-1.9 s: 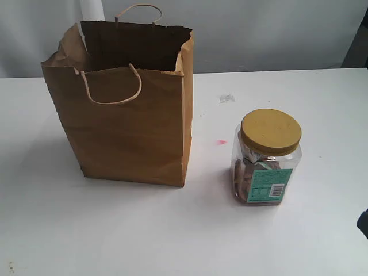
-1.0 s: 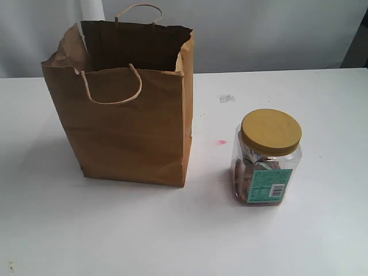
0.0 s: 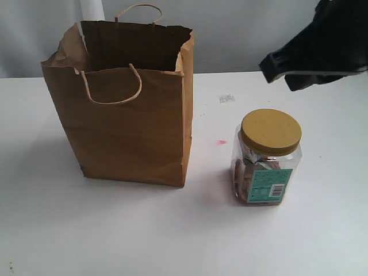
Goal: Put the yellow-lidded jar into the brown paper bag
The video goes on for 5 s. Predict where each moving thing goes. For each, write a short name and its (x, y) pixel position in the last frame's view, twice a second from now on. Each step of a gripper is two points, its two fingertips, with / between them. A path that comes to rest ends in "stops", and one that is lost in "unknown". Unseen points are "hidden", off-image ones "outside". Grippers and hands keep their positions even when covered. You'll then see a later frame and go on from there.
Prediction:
yellow-lidded clear jar: (266, 157) (266, 157) (266, 157) (266, 157) (266, 157) (266, 157) (266, 157) (255, 105) (243, 52) (231, 0) (136, 8)
robot's right gripper: (292, 83)/(292, 83) (274, 117)/(274, 117) (246, 108)/(307, 91) (243, 105)/(306, 88) (242, 117)/(302, 100) (236, 118)/(295, 102) (239, 130)/(295, 114) (242, 141)/(296, 126) (256, 87)/(313, 69) outside outside

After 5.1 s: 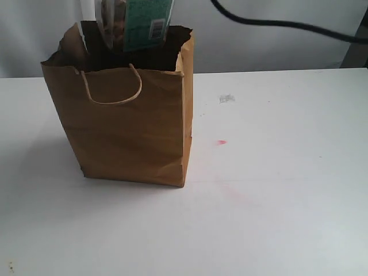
yellow-lidded clear jar: (136, 8) (136, 36) (137, 82) hidden hidden hidden hidden hidden hidden hidden hidden
robot's right gripper: outside outside (108, 53)/(158, 37) (105, 75)/(152, 60) (104, 80)/(151, 65) (106, 84)/(152, 70) (106, 93)/(152, 78) (100, 89)/(150, 73) (95, 83)/(146, 68) (81, 20)/(142, 10) outside

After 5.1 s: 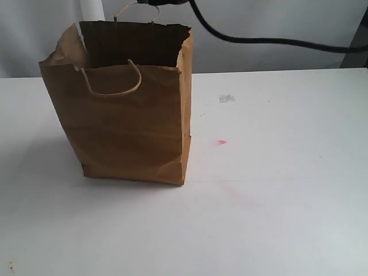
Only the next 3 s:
robot's right gripper: outside (221, 21)/(221, 21) (320, 53)/(320, 53) (320, 69)/(320, 69) outside outside outside

